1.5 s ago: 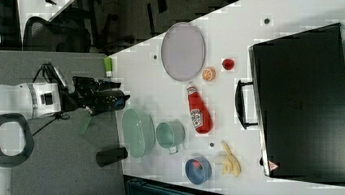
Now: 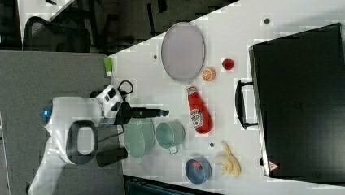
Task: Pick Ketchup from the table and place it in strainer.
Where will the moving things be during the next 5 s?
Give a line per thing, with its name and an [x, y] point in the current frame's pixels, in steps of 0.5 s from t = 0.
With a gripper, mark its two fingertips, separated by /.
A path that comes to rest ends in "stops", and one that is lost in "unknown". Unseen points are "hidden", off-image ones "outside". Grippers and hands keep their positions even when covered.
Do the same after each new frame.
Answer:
red ketchup bottle: [199, 111] [199, 111] [199, 111] [199, 111] [198, 110] [181, 114] [160, 118] [135, 119] [127, 128] [123, 136] [132, 138]
black robot gripper: [168, 113]/[161, 113] [182, 115]/[175, 115] [195, 115]/[189, 115] [204, 114]/[199, 114] [206, 113]/[201, 113] [188, 116]/[183, 116] [166, 120]/[160, 120] [140, 122]/[134, 122] [132, 131]/[128, 131] [128, 139]/[124, 139] [134, 140]/[129, 139]

